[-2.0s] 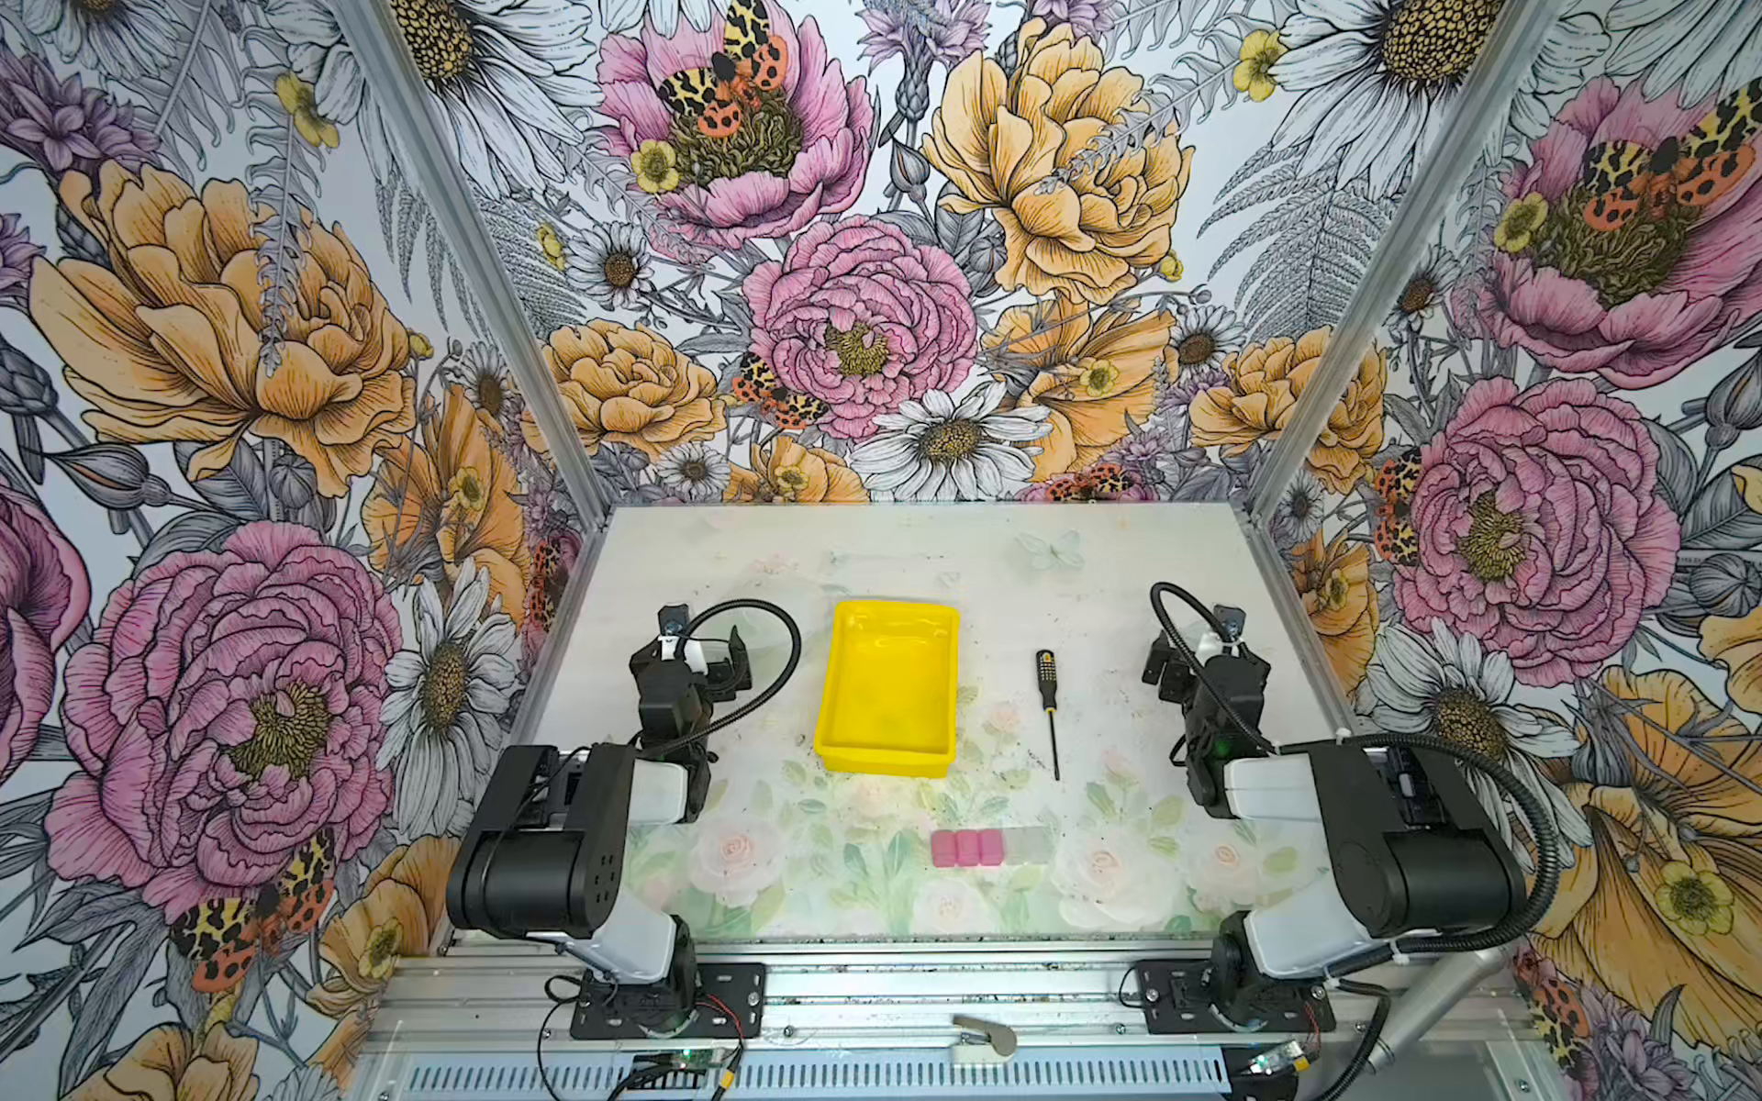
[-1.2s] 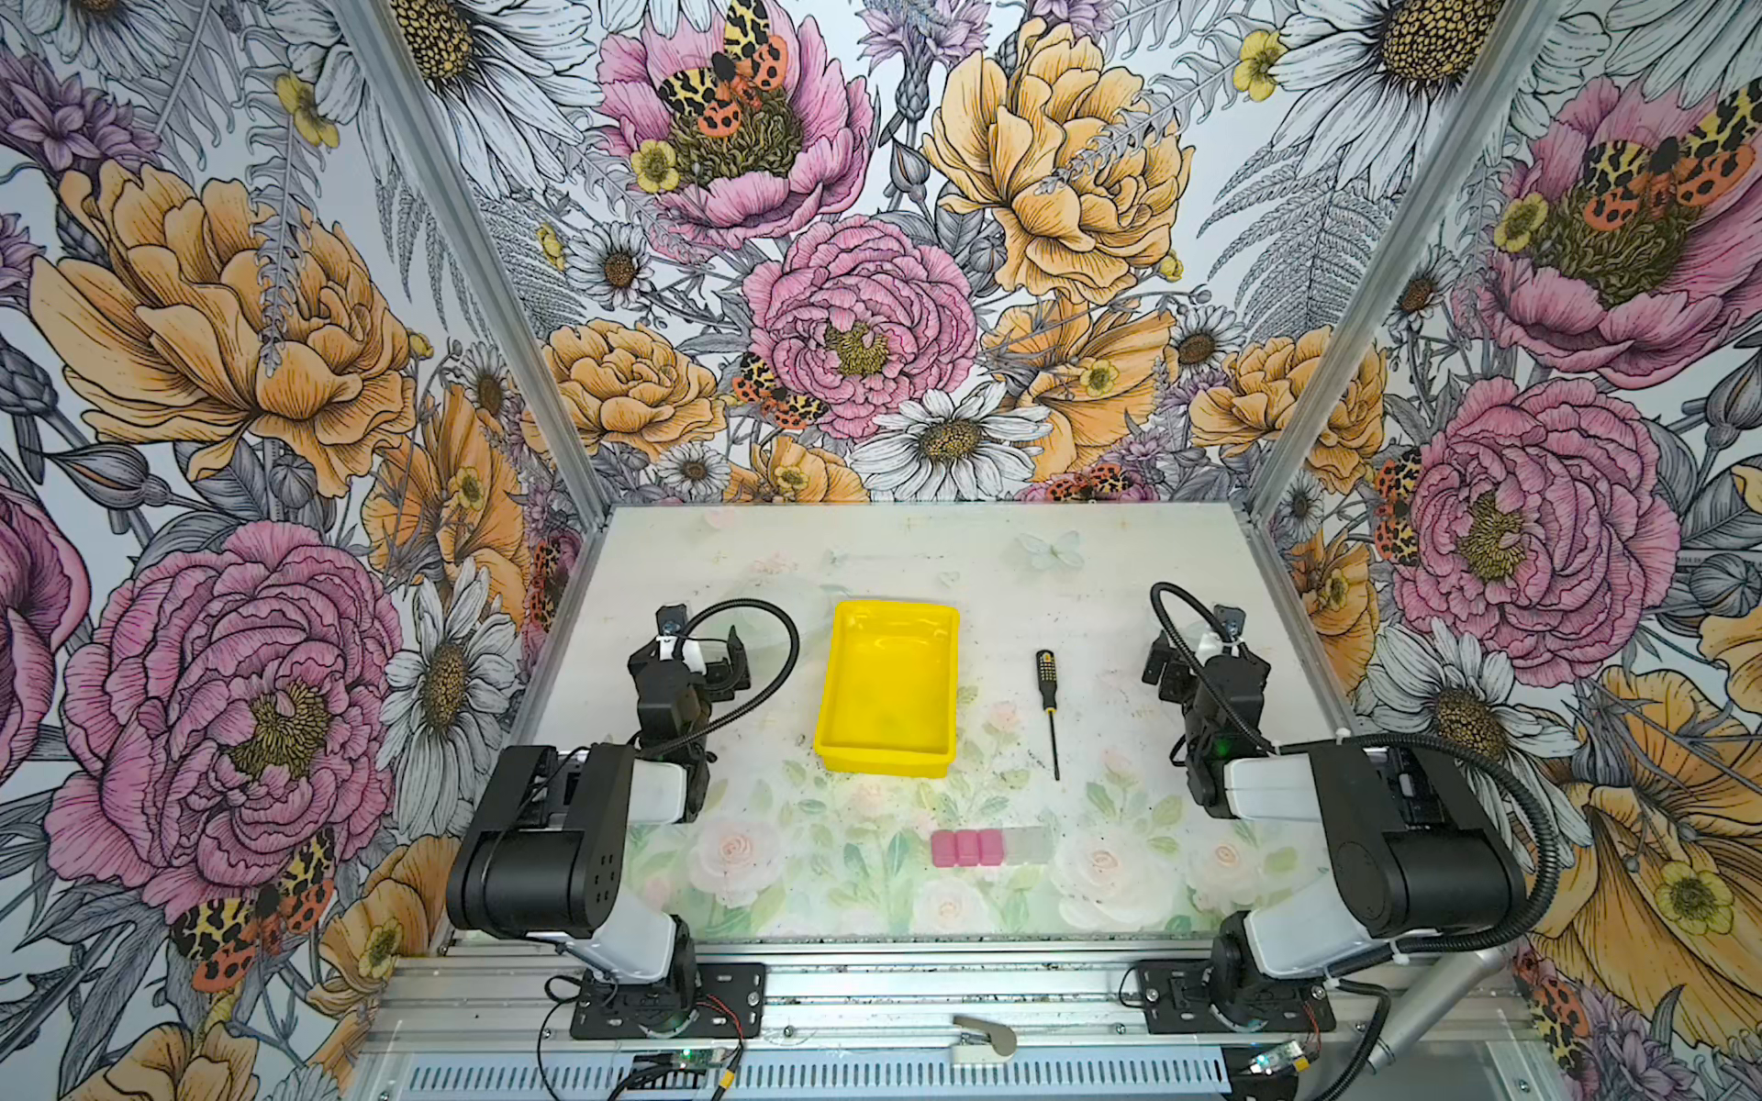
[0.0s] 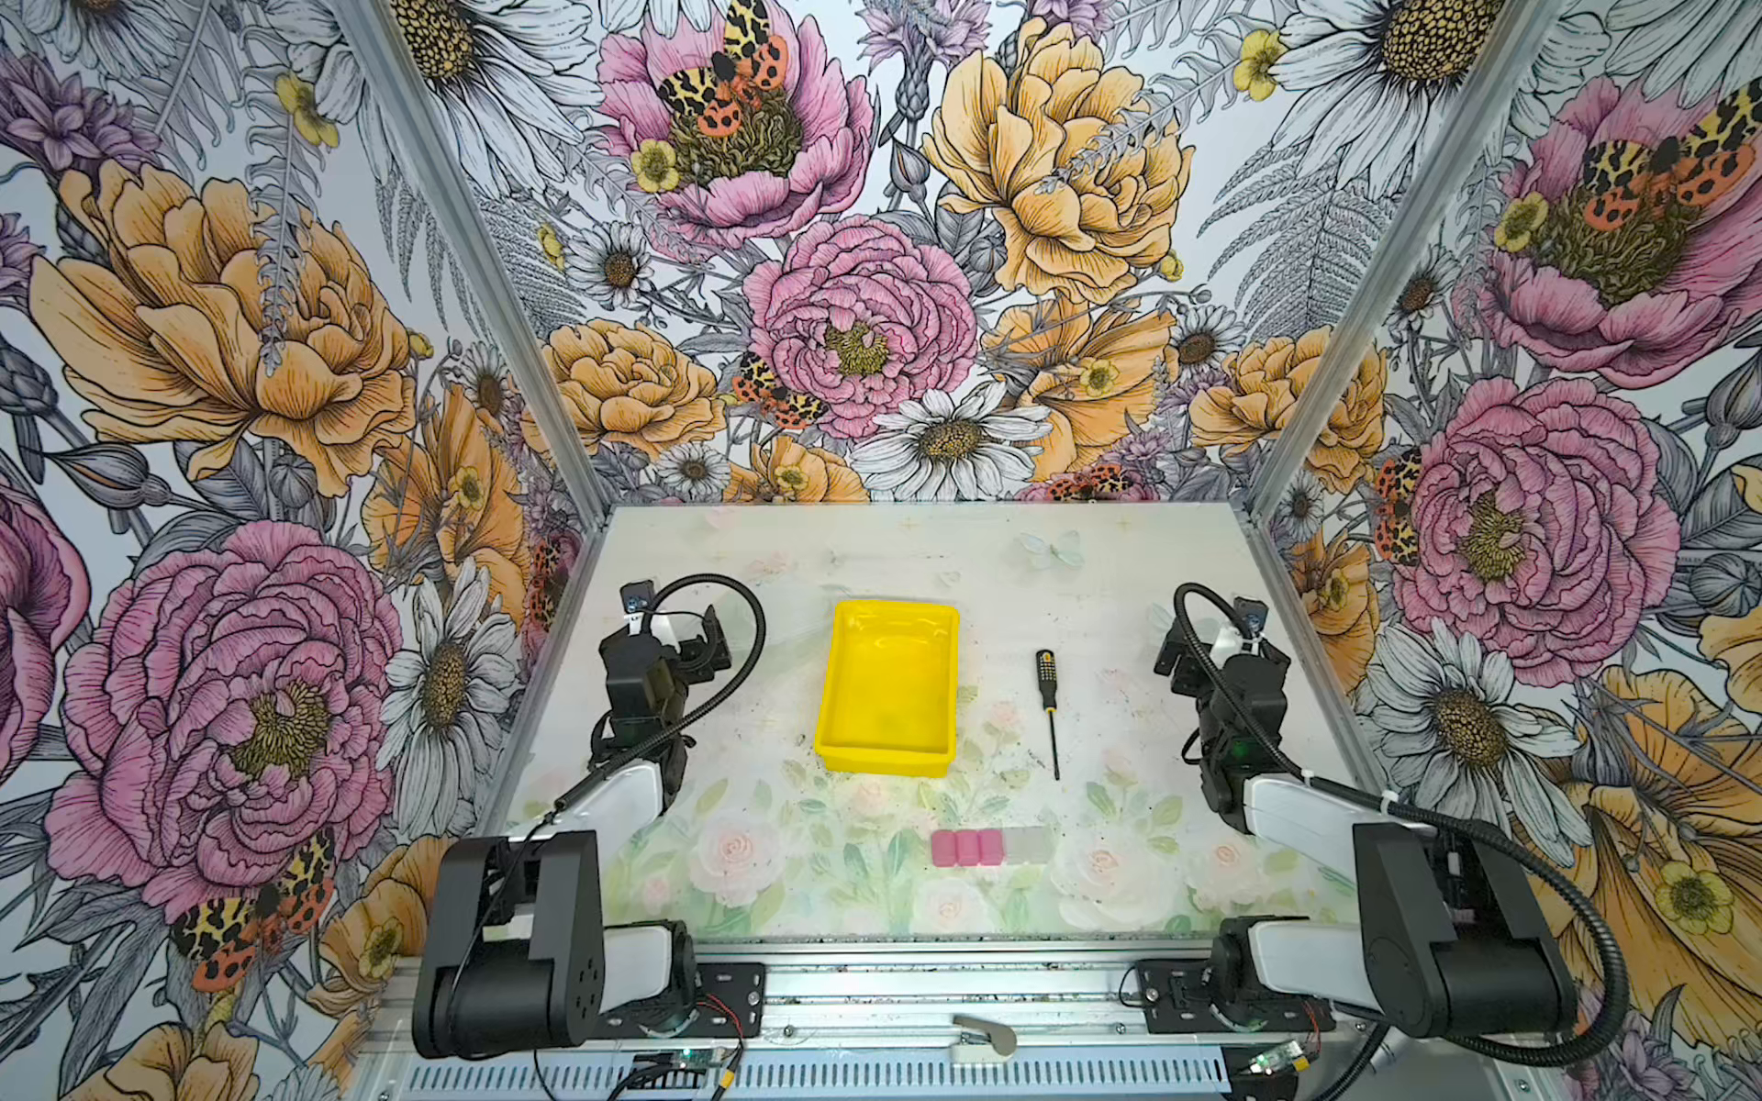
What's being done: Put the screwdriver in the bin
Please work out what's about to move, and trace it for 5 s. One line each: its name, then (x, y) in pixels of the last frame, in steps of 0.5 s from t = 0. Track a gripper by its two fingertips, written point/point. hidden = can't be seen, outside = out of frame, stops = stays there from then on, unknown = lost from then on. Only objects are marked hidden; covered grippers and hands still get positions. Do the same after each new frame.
left gripper: (669, 617)/(713, 614) (713, 608)/(752, 617) (776, 637)/(800, 668) (827, 632)/(845, 670) (870, 644)/(884, 685) (875, 647)/(889, 688) (873, 650)/(884, 694) (867, 658)/(876, 699) (867, 658)/(876, 699) (861, 655)/(870, 696) (839, 649)/(850, 691)
right gripper: (1165, 641)/(1209, 639) (1167, 641)/(1192, 611) (1128, 666)/(1151, 630) (1078, 669)/(1098, 633) (1041, 666)/(1071, 644) (1026, 671)/(1068, 661) (1030, 685)/(1074, 680) (1038, 688)/(1068, 685) (1043, 688)/(1068, 685) (1051, 686)/(1076, 684) (1038, 653)/(1063, 653)

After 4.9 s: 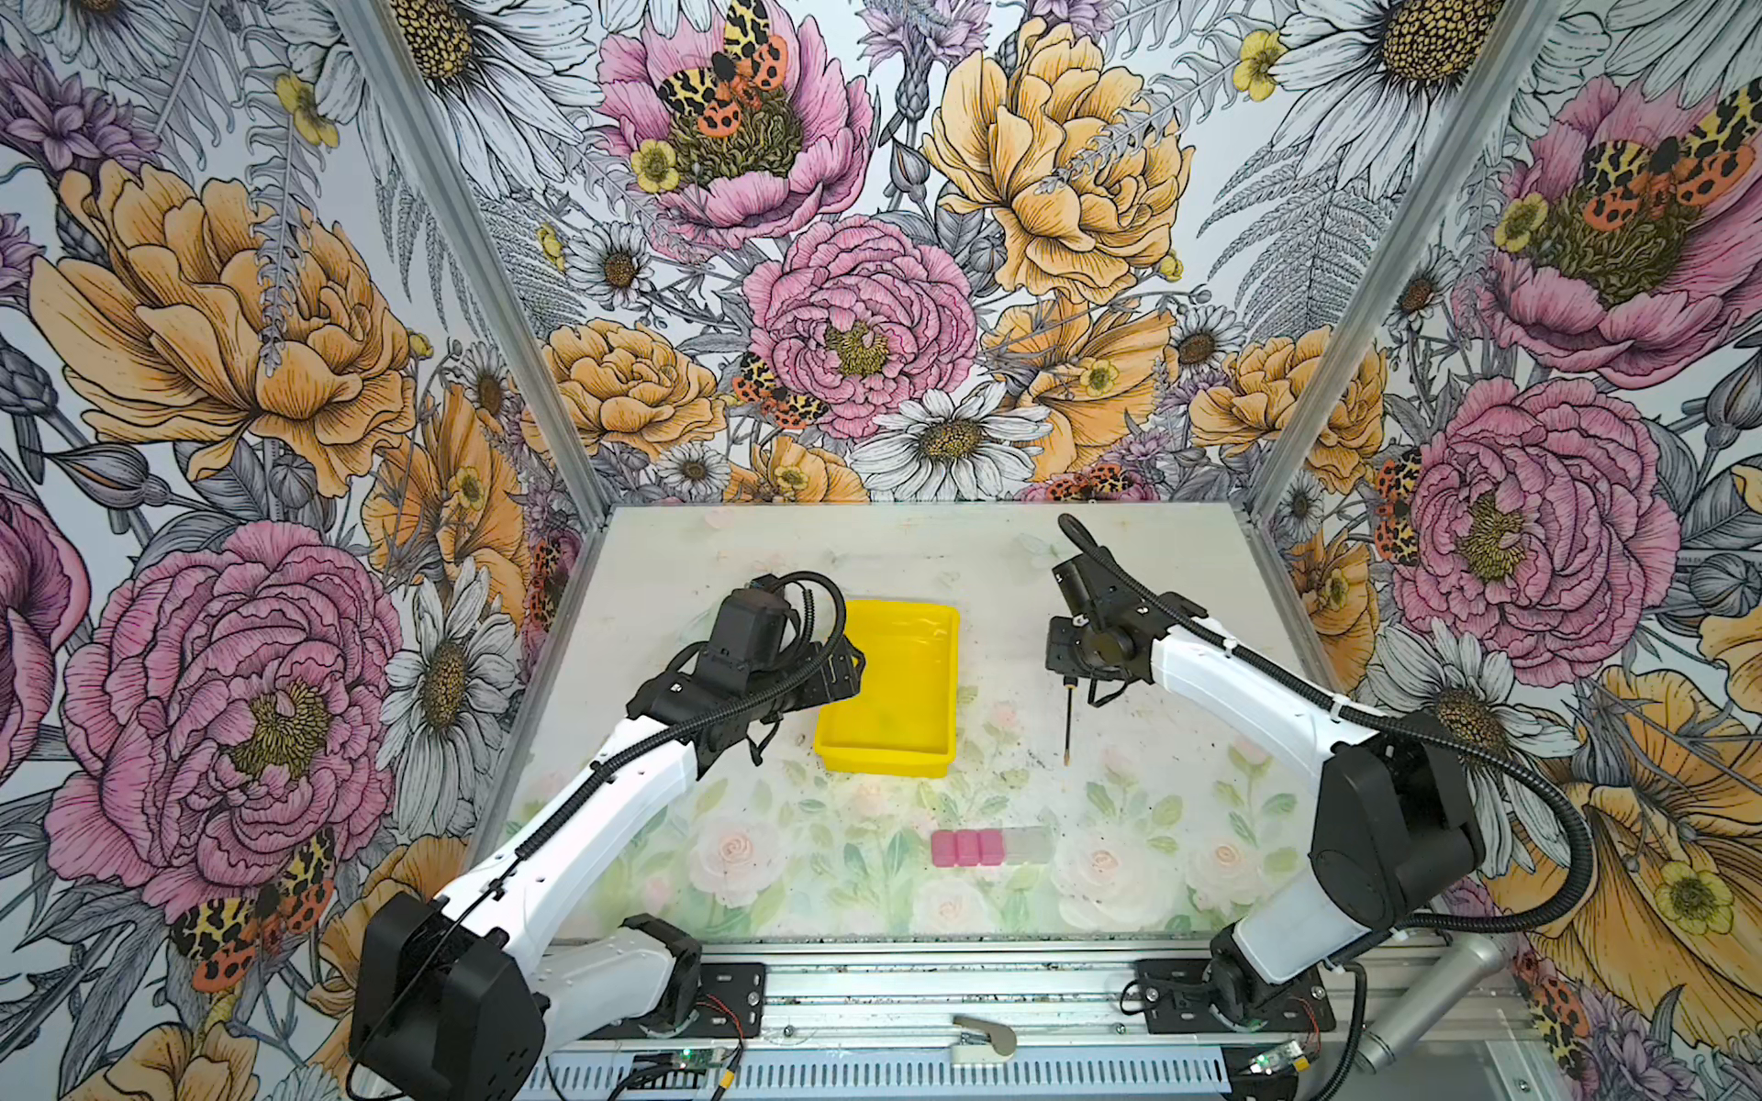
black and yellow screwdriver: (1071, 691) (995, 643) (931, 637) (871, 646) (857, 662) (859, 671) (862, 677) (863, 681) stops
left gripper: (845, 647)/(856, 688) (821, 656)/(832, 699) (812, 666)/(821, 711) (807, 676)/(815, 723) (801, 680)/(810, 726) stops
right gripper: (1057, 666)/(1082, 666) (985, 616)/(1010, 618) (921, 608)/(946, 611) (860, 616)/(885, 619) (848, 632)/(873, 635) (848, 643)/(873, 646) (851, 652)/(875, 655) (852, 659)/(876, 662) (853, 666)/(877, 668) stops

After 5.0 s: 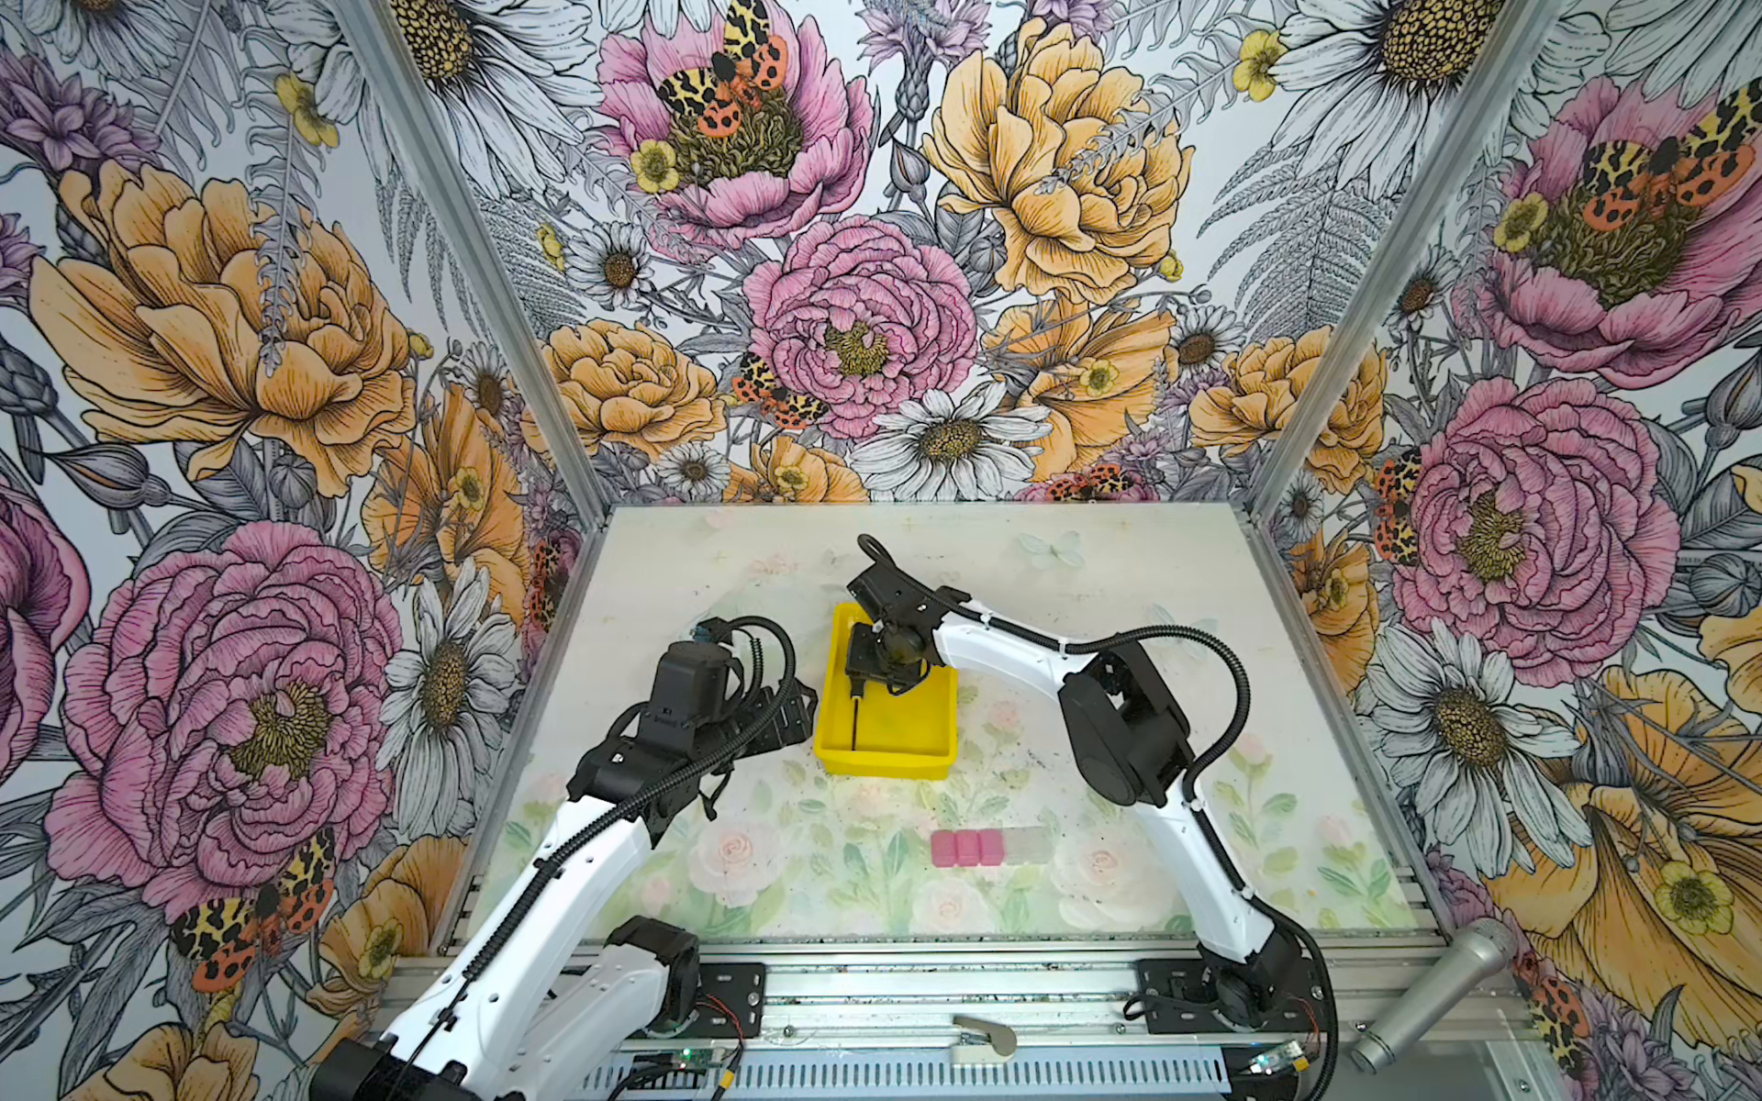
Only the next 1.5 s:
left gripper: (801, 691)/(809, 735) (798, 685)/(807, 729) (721, 647)/(754, 674) (703, 641)/(746, 648)
right gripper: (845, 669)/(886, 674) (854, 641)/(895, 650) (1054, 628)/(1085, 600) (1129, 642)/(1167, 631)

